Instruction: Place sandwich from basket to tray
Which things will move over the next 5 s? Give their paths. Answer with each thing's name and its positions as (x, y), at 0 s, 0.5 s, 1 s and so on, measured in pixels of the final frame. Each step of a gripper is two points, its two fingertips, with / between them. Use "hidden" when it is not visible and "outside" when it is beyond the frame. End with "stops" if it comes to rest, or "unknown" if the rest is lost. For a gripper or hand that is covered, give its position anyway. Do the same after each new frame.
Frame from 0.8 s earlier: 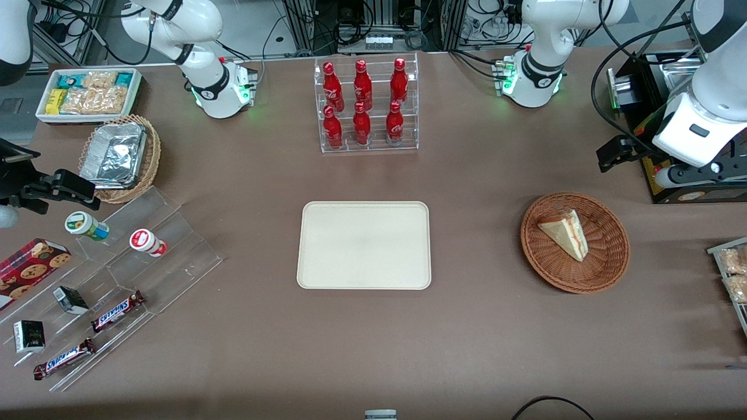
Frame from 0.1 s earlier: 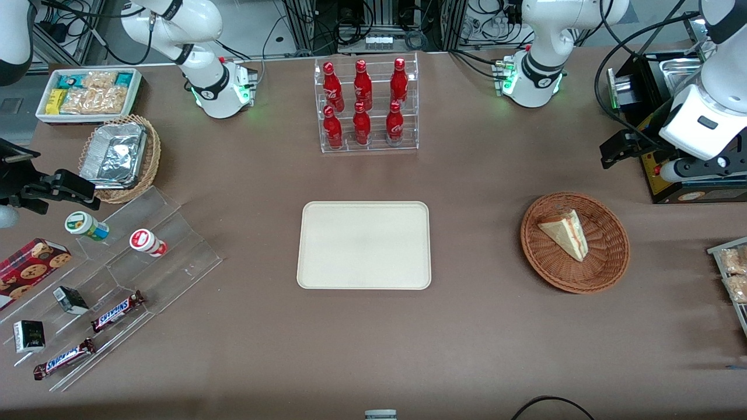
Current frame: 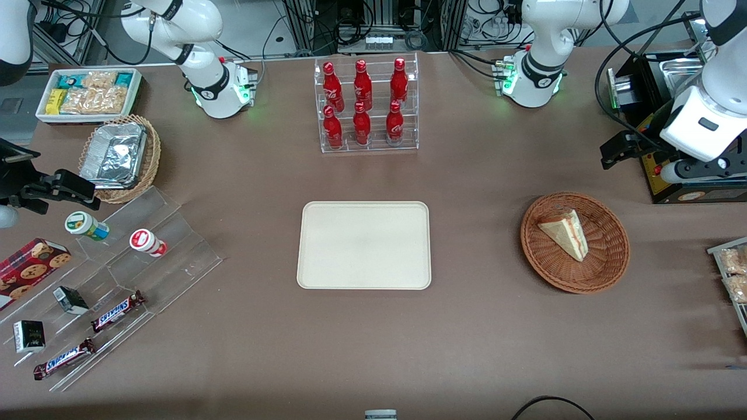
triangular sandwich: (566, 233) (566, 233) (566, 233) (566, 233) (566, 233) (566, 233) (572, 231) (529, 235) (464, 241) (403, 245) (403, 245)
gripper: (606, 165)/(653, 160) (636, 196)/(677, 183) (617, 229)/(647, 210) (590, 250)/(609, 226) (571, 249)/(589, 225) (556, 239)/(574, 217) (565, 231)/(572, 223) (532, 234)/(542, 227) (450, 228)/(462, 225) (403, 233)/(415, 232) (399, 238)/(412, 238)

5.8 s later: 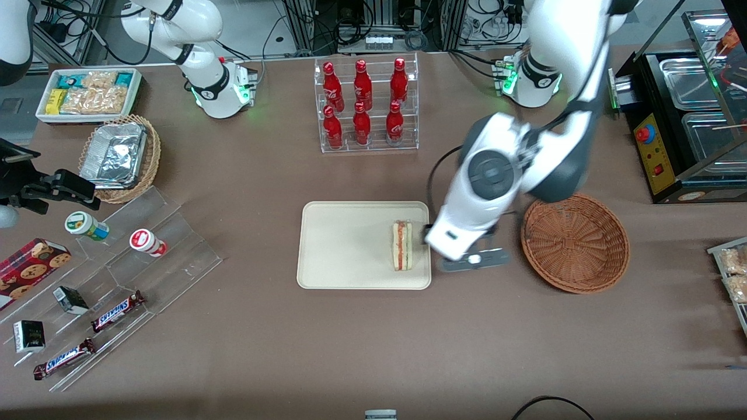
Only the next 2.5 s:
gripper: (437, 243)/(475, 238) (516, 238)/(556, 227) (574, 206)/(615, 198) (594, 176)/(639, 168) (587, 170)/(635, 167) unknown

